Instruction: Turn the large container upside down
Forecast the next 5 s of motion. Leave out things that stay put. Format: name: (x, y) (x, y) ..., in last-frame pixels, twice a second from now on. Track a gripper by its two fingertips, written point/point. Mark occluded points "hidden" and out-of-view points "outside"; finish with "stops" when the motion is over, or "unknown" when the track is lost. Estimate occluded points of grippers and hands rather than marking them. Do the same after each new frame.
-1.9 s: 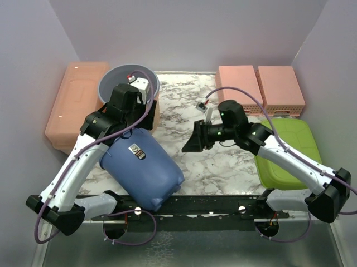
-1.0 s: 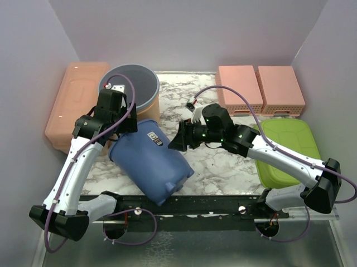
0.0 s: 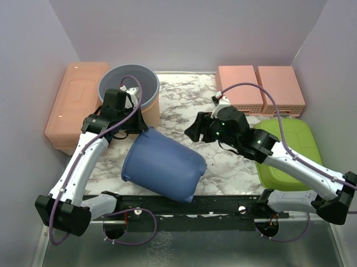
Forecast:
blue bucket: (163, 165) (166, 163) (166, 160) (178, 137) (195, 109) (201, 104) (200, 106) (205, 119) (211, 133) (214, 145) (216, 157)
robot's left gripper: (148, 129)/(148, 129) (157, 123)/(157, 123) (157, 119)/(157, 119) (147, 119)/(160, 117) (146, 122)/(161, 122) (147, 124)/(162, 125) (147, 122)/(161, 124) (146, 121)/(161, 123) (148, 120)/(162, 121) (165, 127)/(178, 127) (180, 131)/(190, 131)
robot's right gripper: (186, 131)/(198, 130) (188, 132)/(199, 130) (168, 173)/(173, 165) (169, 171)/(178, 162) (176, 159)/(188, 151) (196, 81)/(214, 83) (183, 63)/(200, 67) (180, 85)/(196, 85) (184, 106)/(198, 105) (184, 111)/(198, 111) (186, 118)/(201, 119)

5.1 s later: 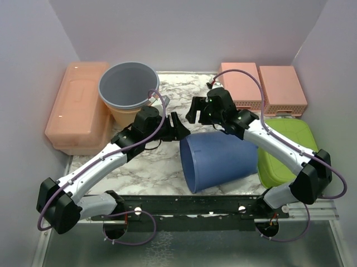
blue bucket: (218, 160) (225, 182) (225, 182) (225, 182) (224, 180) (204, 156) (200, 148) (198, 147) (196, 147) stops
robot's left gripper: (180, 132)/(190, 132) (181, 129)/(193, 129) (183, 141)/(193, 142) (187, 170)/(199, 167) (194, 169)/(205, 164) (182, 143)/(182, 143) (179, 142)/(179, 142) (175, 144)/(175, 144) stops
robot's right gripper: (187, 116)/(203, 116) (205, 119)/(219, 119) (206, 144)/(210, 137) (211, 136)/(219, 132) (223, 119)/(235, 120) (225, 105)/(239, 108) (224, 89)/(238, 93) (227, 89)/(244, 92) (226, 90)/(241, 89) (229, 100)/(242, 101) (225, 100)/(240, 102)

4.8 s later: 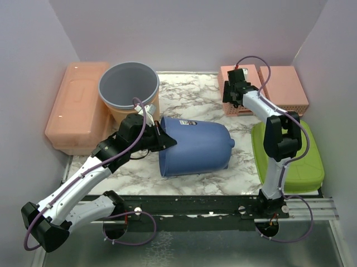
blue bucket: (195, 146) (195, 145) (196, 142) (194, 139) (199, 139) (197, 141) (199, 144) (199, 145) (199, 146) (199, 143) (201, 135)
robot's left gripper: (174, 143)/(174, 143) (174, 142)/(174, 142) (167, 140)/(173, 139) (163, 136)/(165, 136) (175, 140)/(175, 140) (176, 139)/(176, 139) (172, 142)/(172, 142) (172, 142)/(172, 142) (172, 141)/(172, 141) (171, 140)/(171, 140) (170, 135)/(170, 135)
robot's right gripper: (229, 100)/(242, 101) (220, 94)/(236, 97) (220, 118)/(234, 125) (215, 119)/(227, 125) (219, 116)/(231, 123) (232, 103)/(245, 109) (226, 107)/(240, 114) (219, 120)/(231, 129) (226, 125)/(238, 134) (222, 123)/(231, 132) (226, 108)/(233, 114)

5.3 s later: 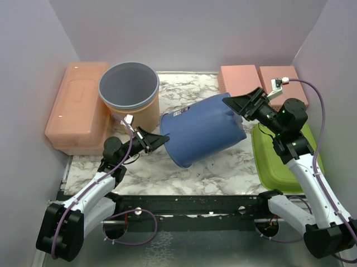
blue bucket: (202, 130) (201, 136) (196, 133) (188, 130) (186, 130) (183, 127) (182, 123) (181, 123) (180, 122) (170, 130) (167, 130)
robot's left gripper: (169, 137)/(169, 137) (170, 137)/(170, 137) (165, 138)/(165, 138) (159, 142)/(159, 142) (157, 143)/(157, 143) (155, 140)/(155, 140) (154, 142)/(154, 142) (154, 143)/(154, 143) (162, 157)/(162, 157) (165, 165)/(165, 165) (162, 165)/(169, 160)
robot's right gripper: (222, 100)/(229, 104) (196, 114)/(204, 117) (221, 104)/(237, 109) (208, 111)/(224, 116) (207, 104)/(224, 107) (197, 102)/(209, 102) (194, 100)/(208, 98) (192, 100)/(203, 97) (188, 112)/(195, 106) (182, 121)/(189, 115) (164, 120)/(179, 109)

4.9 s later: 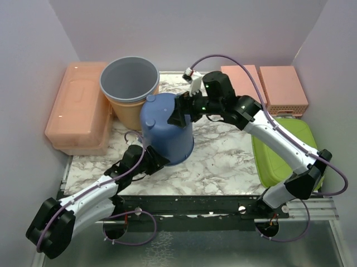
blue bucket: (167, 130) (167, 130) (168, 129) (177, 125) (201, 112) (206, 109) (206, 109) (199, 99) (195, 87) (196, 83) (196, 78)
robot's left gripper: (164, 165)/(169, 161) (146, 161)/(156, 153) (119, 146)/(134, 135) (112, 144)/(127, 134) (124, 139)/(141, 131) (129, 136)/(146, 130) (136, 131)/(153, 127) (134, 127)/(151, 124) (133, 125)/(151, 121) (128, 95)/(152, 92) (112, 93)/(135, 89)
robot's right gripper: (169, 121)/(182, 112) (158, 125)/(175, 110) (145, 123)/(162, 107) (160, 123)/(178, 109) (188, 106)/(208, 98) (224, 122)/(245, 124) (213, 128)/(234, 126) (189, 111)/(208, 106) (194, 98)/(213, 99) (181, 91)/(201, 91) (187, 83)/(207, 85)

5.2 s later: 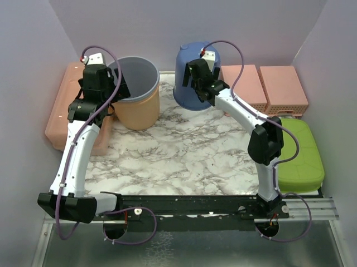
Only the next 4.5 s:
grey bucket: (132, 88) (132, 88) (132, 88) (144, 98) (149, 106) (154, 114) (153, 115) (153, 113) (151, 110) (148, 107)
orange bucket: (134, 98) (134, 98) (134, 98) (146, 107) (151, 115) (154, 122) (154, 124) (154, 123) (153, 121) (151, 120)
robot's left gripper: (103, 95)/(125, 88) (105, 101)/(124, 95) (105, 99)/(117, 94) (112, 97)/(113, 96) (119, 101)/(119, 101) (126, 103)/(126, 103) (125, 105)/(125, 105) (125, 104)/(125, 104) (124, 101)/(124, 101) (119, 97)/(119, 97)
robot's right gripper: (190, 79)/(209, 82) (189, 82)/(207, 85) (177, 90)/(193, 91) (180, 103)/(193, 103) (182, 106)/(193, 106) (181, 109)/(188, 110) (180, 110)/(184, 111) (181, 108)/(182, 109) (180, 104)/(181, 105) (174, 98)/(177, 101)

